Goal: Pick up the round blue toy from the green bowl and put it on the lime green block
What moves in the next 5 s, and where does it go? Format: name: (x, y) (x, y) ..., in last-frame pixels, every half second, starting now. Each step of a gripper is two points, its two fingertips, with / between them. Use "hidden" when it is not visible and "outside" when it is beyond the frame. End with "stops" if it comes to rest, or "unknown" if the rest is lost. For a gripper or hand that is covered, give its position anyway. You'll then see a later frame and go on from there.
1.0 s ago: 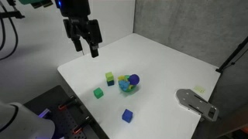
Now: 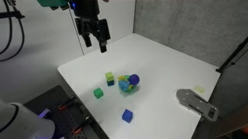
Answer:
round blue toy: (134, 80) (134, 80) (134, 80) (134, 80) (134, 80) (134, 80) (134, 80) (134, 79) (135, 76) (132, 72) (122, 69)
gripper: (103, 53)/(89, 48) (117, 55)/(105, 48) (127, 61)/(117, 55) (135, 65)/(127, 58) (138, 67)/(129, 59) (137, 74)/(130, 66) (139, 78)/(131, 71) (138, 81)/(130, 75) (138, 79)/(132, 75) (136, 71)/(131, 67) (125, 68)/(120, 65)

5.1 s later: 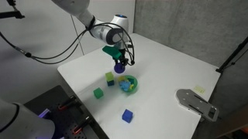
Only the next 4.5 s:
round blue toy: (119, 68) (111, 71) (108, 73) stops
gripper: (122, 69)/(117, 65) (113, 72)/(108, 69) (110, 74)/(104, 71) (111, 72)/(105, 69) (111, 72)/(106, 69) (112, 72)/(105, 69) (114, 72)/(105, 68) (117, 67)/(108, 63) (124, 65)/(115, 59) (126, 65)/(117, 59)

